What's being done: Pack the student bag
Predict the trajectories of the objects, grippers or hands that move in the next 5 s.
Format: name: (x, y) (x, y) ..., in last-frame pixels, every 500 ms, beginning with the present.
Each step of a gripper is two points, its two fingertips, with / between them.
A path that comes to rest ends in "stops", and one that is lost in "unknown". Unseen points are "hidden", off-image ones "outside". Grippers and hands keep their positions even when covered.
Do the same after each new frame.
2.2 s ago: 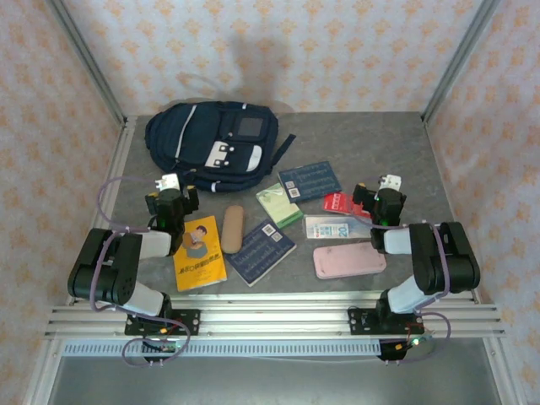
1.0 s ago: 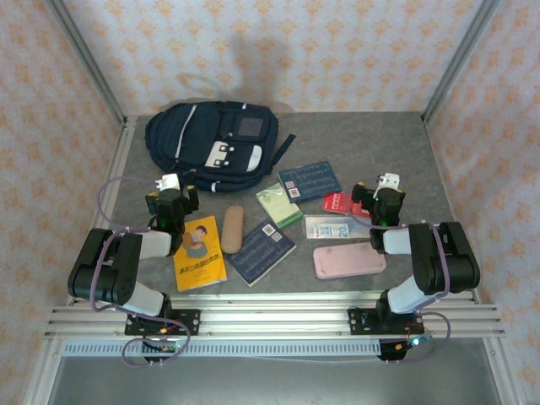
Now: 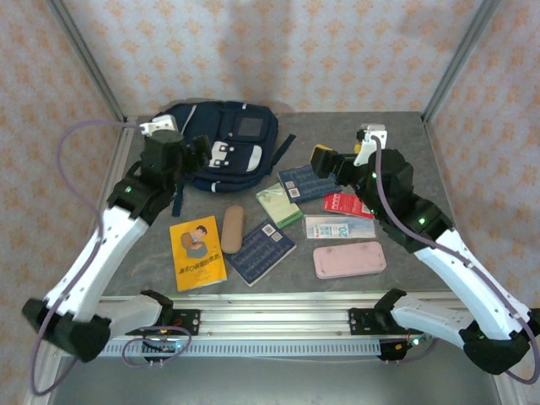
navy blue backpack: (213, 146) (212, 145) (211, 145) (210, 144) (218, 137) (250, 137) (271, 164) (289, 186) stops
robot's left gripper: (163, 150)/(199, 140) (179, 176)/(207, 161) (181, 187)/(207, 169) (186, 188)/(211, 170) (183, 185)/(207, 167) (181, 185)/(206, 166) (181, 185)/(206, 166) (184, 186)/(209, 168) (189, 187)/(213, 170) (192, 185)/(215, 169) (200, 186)/(224, 172)
robot's right gripper: (317, 148)/(352, 147) (276, 175)/(299, 180) (251, 162)/(271, 174) (254, 164)/(255, 165) (259, 139)/(261, 140) (289, 126)/(291, 127) (329, 159)/(337, 162) (324, 155)/(346, 160) (261, 176)/(276, 180) (252, 183)/(256, 184) (254, 183)/(254, 183)

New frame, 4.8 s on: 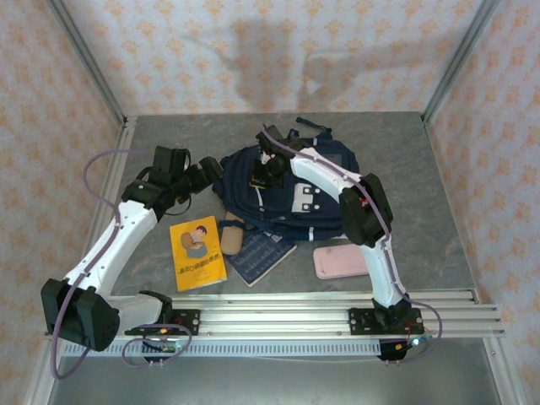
robot's left gripper: (193, 185)/(216, 169) (221, 185)/(238, 182) (243, 205)/(257, 212) (241, 228)/(252, 234) (245, 230)/(259, 240) (255, 226)/(269, 236) (261, 226)/(263, 228) (251, 223)/(251, 223) (248, 229)/(258, 234) (255, 232)/(269, 241) (260, 224)/(275, 234)
robot's right gripper: (253, 185)/(253, 185) (259, 170)/(260, 170) (267, 163)/(267, 163) (270, 160)/(270, 160) (269, 163)/(269, 163) (268, 164)/(268, 164) (268, 165)/(268, 165) (271, 166)/(271, 166) (273, 169)/(273, 169) stops

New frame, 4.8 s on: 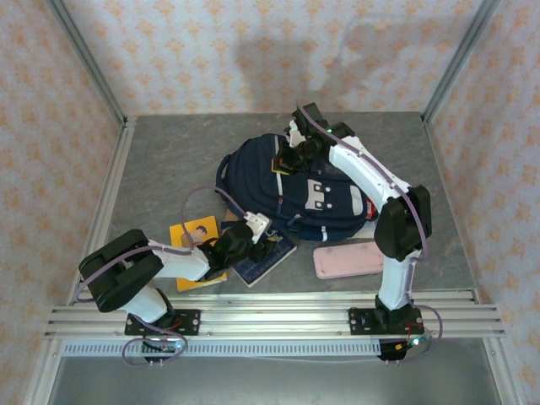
robot's left gripper: (259, 228)/(274, 238) (263, 224)/(268, 227) (260, 226)/(261, 226) (246, 223)/(246, 223) (238, 225)/(238, 225) (233, 225)/(237, 225) (216, 223)/(222, 223) (214, 225)/(220, 225) (217, 223)/(237, 225) (240, 219)/(255, 225) (250, 214)/(265, 220)
robot's right gripper: (274, 170)/(274, 170) (274, 171)/(274, 171) (276, 172)/(276, 172) (280, 173)/(280, 173) (268, 173)/(279, 173) (278, 171)/(295, 173) (255, 185)/(274, 187) (255, 192)/(272, 190) (265, 181)/(265, 181) (274, 173)/(275, 173) (274, 175)/(274, 175)

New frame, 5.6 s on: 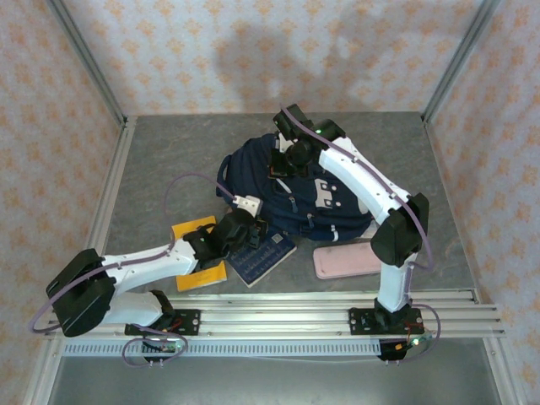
robot's left gripper: (255, 219)/(263, 222) (257, 219)/(257, 219) (247, 213)/(247, 213) (247, 219)/(247, 219) (246, 221)/(246, 221) (246, 224)/(246, 224) (259, 230)/(259, 230) (265, 229)/(265, 229) (265, 229)/(265, 229) (260, 226)/(260, 226) (248, 218)/(248, 218)
robot's right gripper: (273, 175)/(273, 175) (274, 176)/(274, 176) (275, 177)/(276, 177) (273, 184)/(283, 183) (325, 201)/(330, 202) (334, 233)/(337, 234) (339, 208)/(342, 209) (290, 191)/(312, 191) (277, 203)/(292, 200) (280, 202)/(281, 202) (284, 198)/(285, 198)

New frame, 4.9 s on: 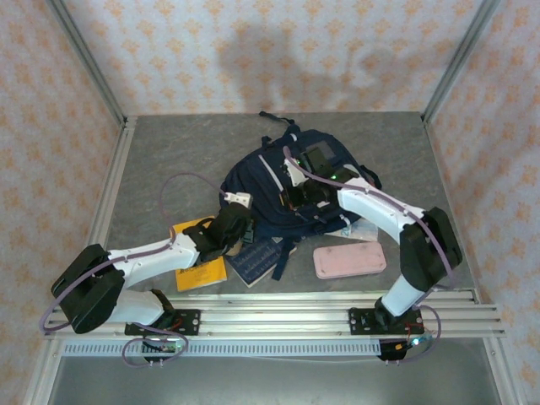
navy blue backpack: (299, 185) (299, 185) (299, 185) (299, 185) (302, 185) (307, 187) (310, 188) (310, 188) (310, 188) (312, 189) (320, 194)
robot's left gripper: (249, 219)/(249, 219) (245, 213)/(245, 213) (248, 215)/(248, 215) (248, 215)/(248, 215) (248, 213)/(248, 213) (248, 202)/(248, 202) (248, 201)/(248, 201) (248, 204)/(248, 204) (249, 204)/(249, 204) (249, 200)/(249, 200) (258, 193)/(258, 193)
robot's right gripper: (284, 199)/(284, 199) (285, 198)/(294, 194) (265, 225)/(273, 213) (265, 219)/(266, 217) (273, 212)/(273, 212) (288, 215)/(288, 215) (302, 226)/(306, 218) (264, 219)/(273, 207) (261, 215)/(266, 209) (271, 206)/(271, 206) (293, 203)/(293, 203)

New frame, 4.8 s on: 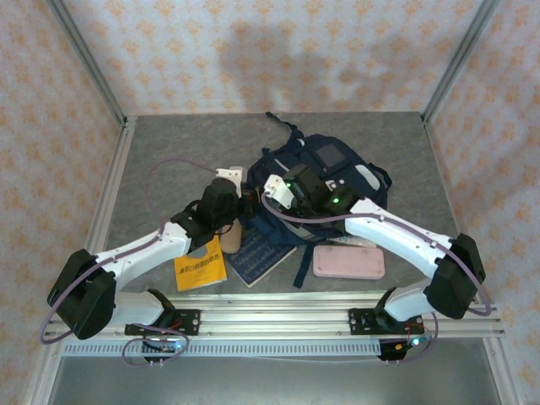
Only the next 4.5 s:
navy blue backpack: (316, 191) (325, 199) (327, 204) (327, 202) (326, 201) (326, 201) (326, 201) (326, 202) (324, 201) (317, 191)
robot's left gripper: (256, 193)/(256, 193) (262, 194)/(262, 194) (259, 169)/(259, 169) (259, 170)/(263, 169) (246, 169)/(252, 168) (240, 172)/(247, 170) (238, 174)/(243, 172) (241, 180)/(249, 176) (256, 195)/(263, 190) (246, 169)/(256, 169)
robot's right gripper: (284, 203)/(284, 203) (303, 213)/(303, 213) (309, 219)/(309, 219) (307, 229)/(308, 221) (278, 193)/(291, 185) (272, 188)/(296, 180) (280, 193)/(280, 193) (285, 186)/(285, 186) (287, 188)/(287, 188) (291, 181)/(291, 181)

